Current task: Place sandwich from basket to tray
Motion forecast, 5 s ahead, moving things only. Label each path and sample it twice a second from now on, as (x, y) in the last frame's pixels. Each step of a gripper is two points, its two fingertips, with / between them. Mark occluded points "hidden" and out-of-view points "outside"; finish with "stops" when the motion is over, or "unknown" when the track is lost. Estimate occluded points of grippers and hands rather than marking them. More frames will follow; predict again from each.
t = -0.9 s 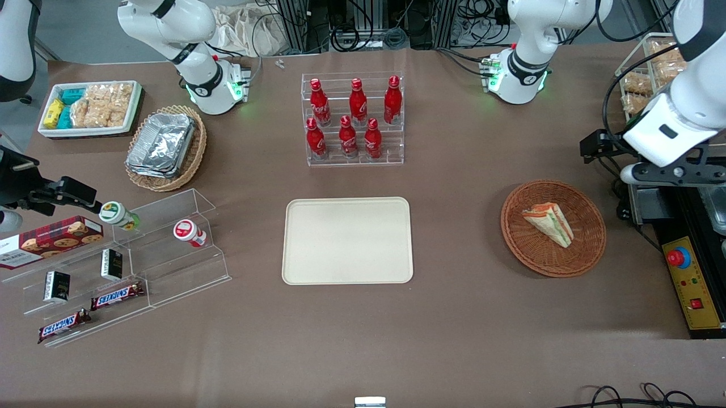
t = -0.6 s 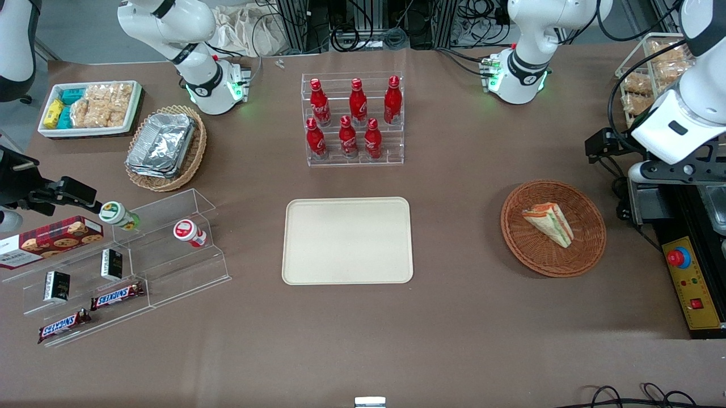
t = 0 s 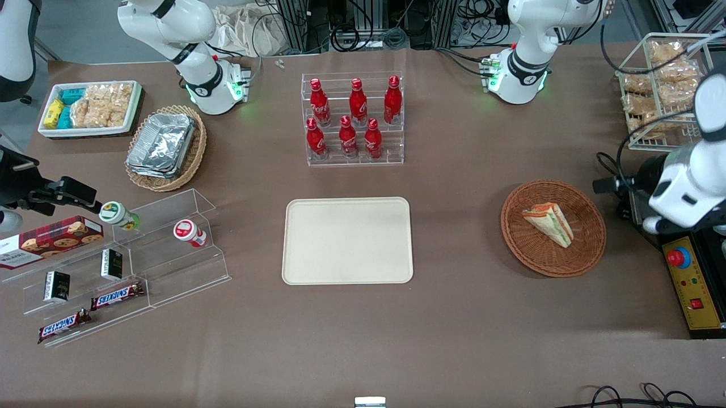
wrapped triangular sandwich: (549, 222) (549, 222) (549, 222) (552, 220) (565, 208) (503, 220) (440, 232) (395, 241) stops
gripper: (594, 188)/(634, 182) (566, 224)/(596, 208) (542, 229)/(563, 209) (544, 225)/(554, 214) (561, 210)/(570, 202) (485, 202)/(492, 199) (407, 213)/(413, 213) (388, 234)/(400, 235) (382, 237)/(412, 239) (438, 218)/(476, 214) (514, 189)/(558, 185)

